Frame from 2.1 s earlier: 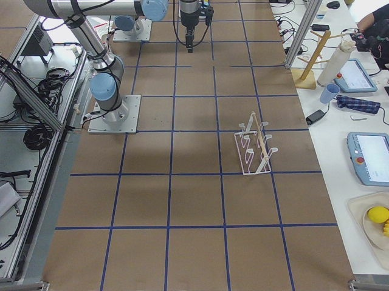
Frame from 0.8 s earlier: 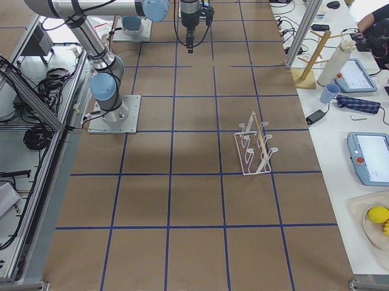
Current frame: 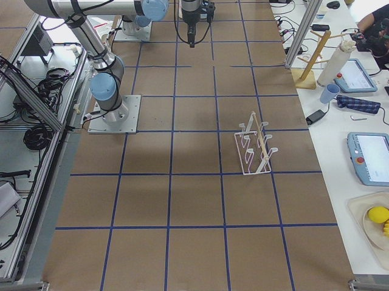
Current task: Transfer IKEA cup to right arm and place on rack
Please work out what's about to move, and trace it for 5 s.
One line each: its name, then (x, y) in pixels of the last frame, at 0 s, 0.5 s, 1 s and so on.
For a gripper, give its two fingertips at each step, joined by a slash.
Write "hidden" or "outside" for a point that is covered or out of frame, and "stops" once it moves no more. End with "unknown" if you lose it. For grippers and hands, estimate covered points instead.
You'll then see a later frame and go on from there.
robot's left gripper: outside outside/(188, 1) outside/(188, 4) (192, 1)/(188, 5) (189, 3)/(188, 5) (188, 5)/(188, 5) (188, 3)/(187, 3) outside outside outside outside
robot's right gripper: (194, 33)/(192, 47) (195, 14)/(193, 31) outside/(196, 20) outside/(198, 14) outside/(198, 6) outside/(197, 5) outside/(198, 3) outside/(200, 2) outside/(199, 2) outside/(200, 3) outside/(202, 5)

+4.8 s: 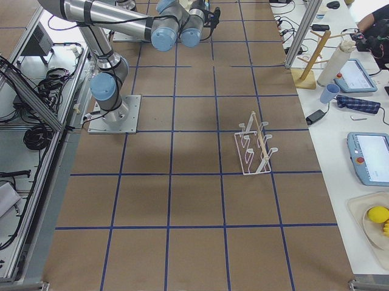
robot's left gripper: outside outside outside outside outside outside outside outside outside outside (203, 6)/(203, 1)
robot's right gripper: outside/(201, 4) outside/(202, 6) outside/(199, 4) outside/(195, 3) outside/(192, 0) outside outside outside outside outside/(195, 8) (199, 12)/(196, 27)

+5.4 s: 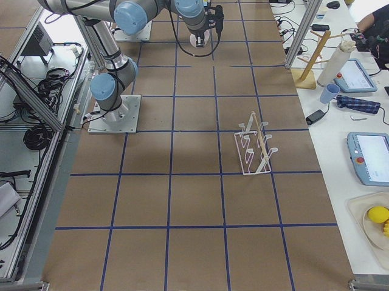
pale pink cup: (199, 38) (210, 61) (221, 84) (230, 105) (234, 113) (238, 119) (239, 121) (241, 123) (240, 126) (239, 129) (239, 131)
robot's left gripper: (210, 6)/(210, 8) outside/(208, 0) outside outside outside stops
robot's right gripper: (202, 28)/(202, 43) (210, 51)/(213, 63) (223, 77)/(226, 88) (231, 96)/(234, 107) (237, 108)/(240, 119) (240, 111)/(243, 122) (242, 113)/(244, 124) (242, 114)/(243, 125) (241, 117)/(243, 128) (241, 121)/(243, 133) (241, 123)/(242, 134)

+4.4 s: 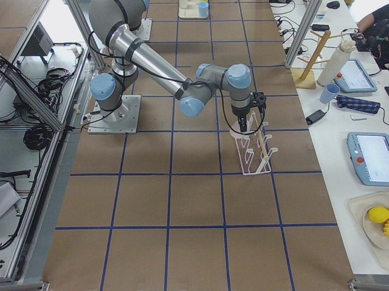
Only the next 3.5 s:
robot's right gripper: (241, 121)/(243, 132) (241, 122)/(243, 133) (241, 121)/(243, 134) (242, 115)/(243, 131) (229, 94)/(228, 110) (215, 65)/(213, 79) (204, 45)/(205, 57) (196, 36)/(196, 49)

